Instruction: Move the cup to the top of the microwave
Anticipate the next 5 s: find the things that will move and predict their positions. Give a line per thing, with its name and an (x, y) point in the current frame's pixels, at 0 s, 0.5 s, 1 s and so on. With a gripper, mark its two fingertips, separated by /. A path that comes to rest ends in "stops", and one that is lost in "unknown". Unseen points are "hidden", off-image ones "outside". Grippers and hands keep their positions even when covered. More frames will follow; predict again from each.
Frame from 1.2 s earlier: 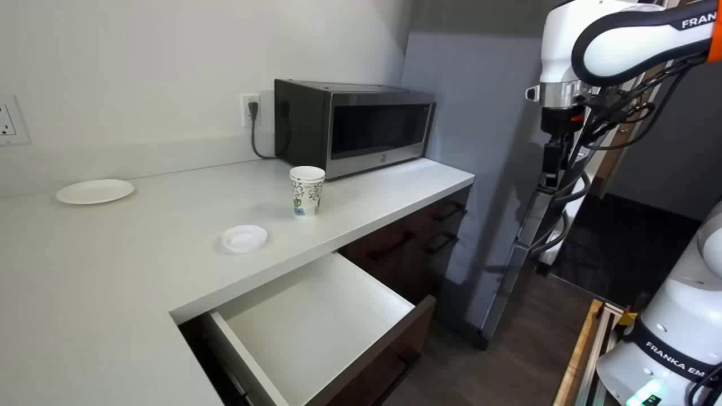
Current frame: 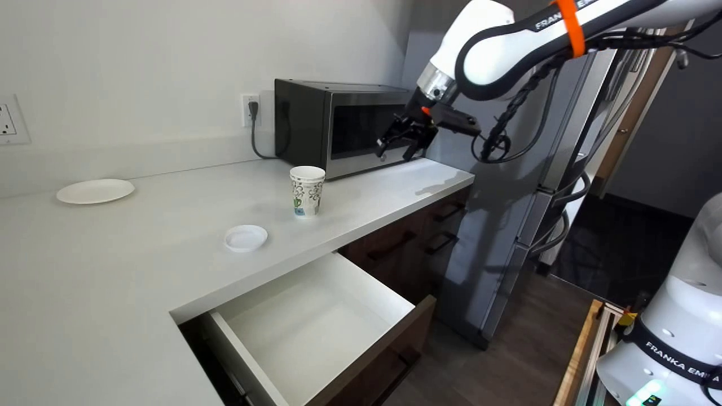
patterned paper cup: (307, 192) (307, 192) (307, 192) (307, 192) (307, 192) (308, 171) (310, 109) (313, 47) (327, 21) (348, 14) (368, 6)
gripper: (404, 159)/(378, 156) (390, 161)/(364, 156) (378, 157)/(351, 151) (360, 172)/(331, 167) (340, 179)/(313, 175) (325, 179)/(315, 177) (312, 167)/(310, 167) (317, 55)/(315, 54) (330, 27)/(329, 26) outside outside

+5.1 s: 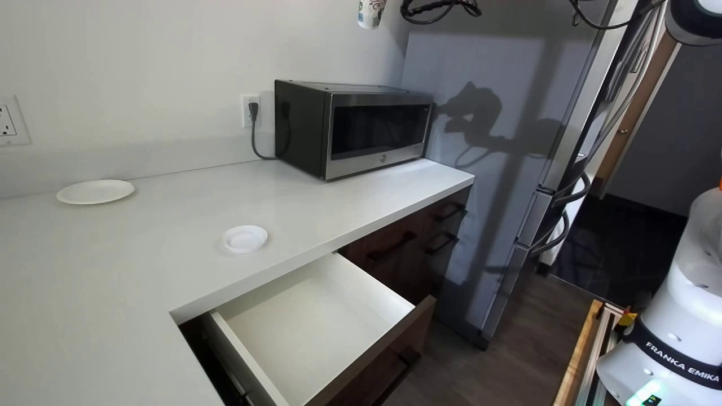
patterned paper cup: (373, 5) (381, 19) (381, 34) (378, 41) (368, 62) (358, 61) (351, 58) (345, 60) (342, 66) stops
gripper: outside (399, 9)/(398, 8) (400, 29)/(399, 28) (396, 36)/(394, 35) (384, 56)/(382, 56) (374, 54)/(373, 54) (370, 50)/(369, 49) (363, 57)/(361, 56) (360, 61)/(358, 60) (363, 65)/(349, 57) (357, 53)/(333, 34)

